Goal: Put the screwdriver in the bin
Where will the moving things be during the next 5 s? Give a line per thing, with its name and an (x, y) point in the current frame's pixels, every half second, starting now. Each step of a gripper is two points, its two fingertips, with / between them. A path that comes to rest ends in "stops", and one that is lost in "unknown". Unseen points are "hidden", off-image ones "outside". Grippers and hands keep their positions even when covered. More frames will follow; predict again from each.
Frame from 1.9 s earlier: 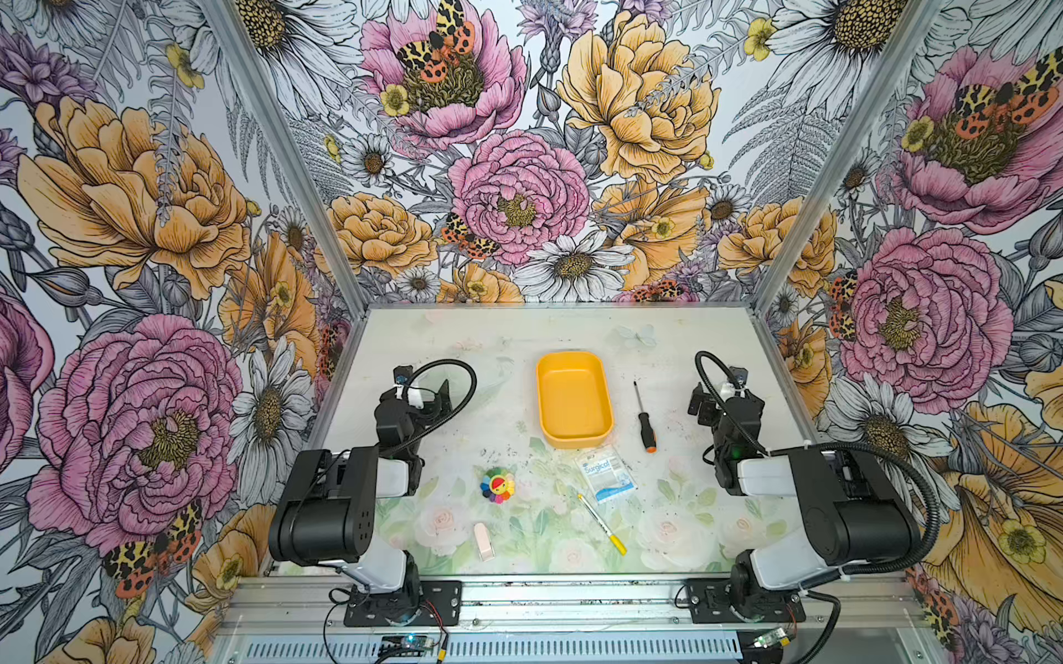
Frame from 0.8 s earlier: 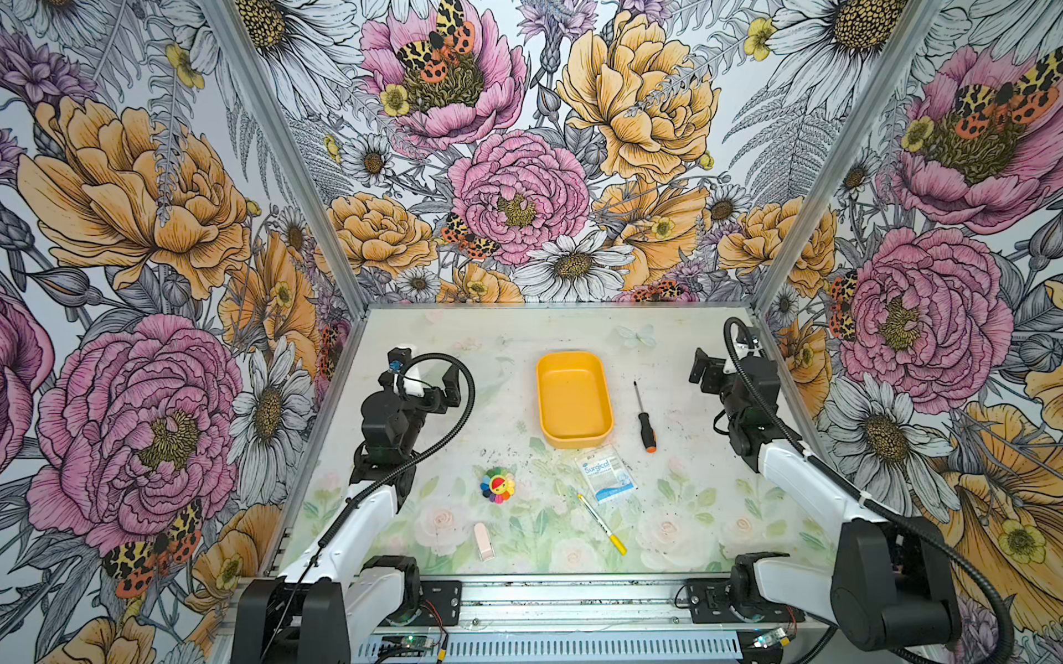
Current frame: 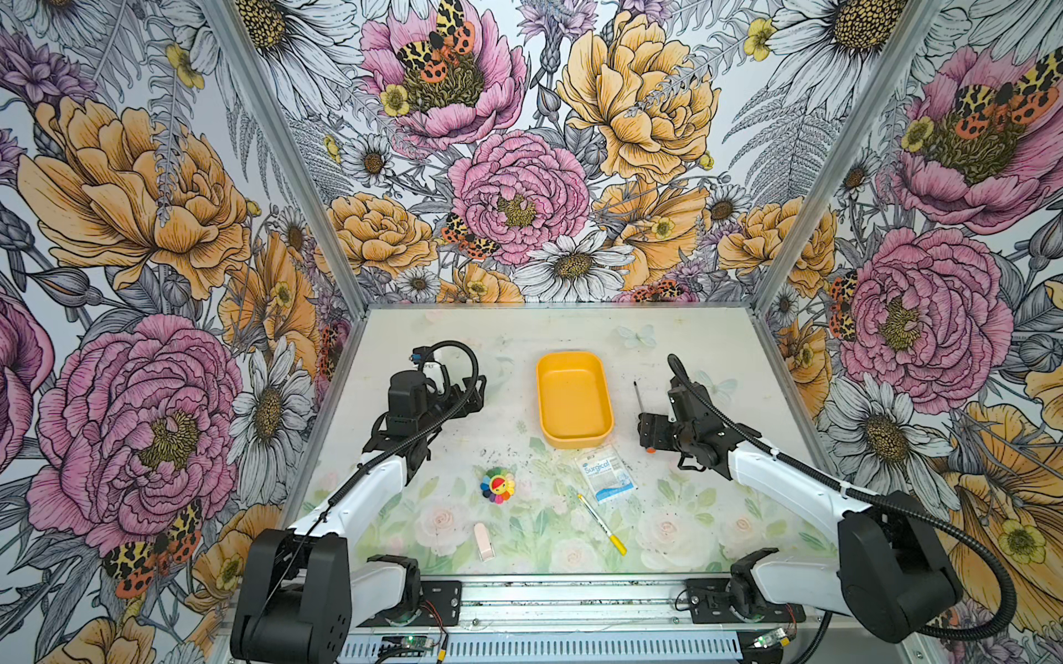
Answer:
black and orange screwdriver: (644, 420) (644, 420) (644, 420) (644, 420) (652, 393) (650, 348) (604, 381) (587, 395) (582, 398) (577, 400) (573, 402)
right gripper: (640, 417)/(643, 435) (638, 423)/(640, 442) (638, 426)/(642, 440) (639, 428)/(645, 437) (647, 407)/(656, 411) (643, 367)/(653, 371) (602, 398)/(610, 402) (584, 408)/(592, 412) (577, 410)/(585, 413) (572, 410)/(580, 413) (568, 410)/(577, 413)

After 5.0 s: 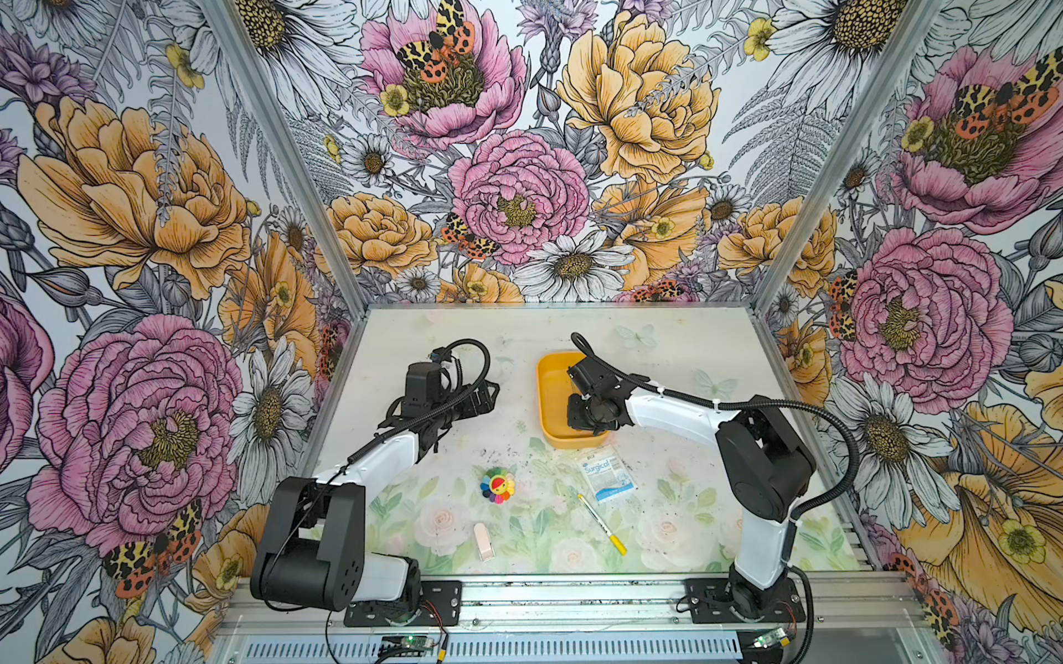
left gripper: (483, 387)/(498, 385) (485, 387)/(499, 387) (485, 387)/(500, 387) (485, 387)/(500, 387) (485, 387)/(500, 387) (484, 384)/(499, 382) (451, 376)/(475, 373) (419, 372)/(453, 372) (408, 378)/(446, 378) stops
right gripper: (568, 410)/(576, 413) (566, 412)/(575, 415) (566, 412)/(575, 415) (566, 411)/(574, 416) (565, 406)/(571, 420) (568, 387)/(571, 405) (650, 379)/(664, 382) (693, 394)/(719, 393) (702, 391)/(736, 391) stops

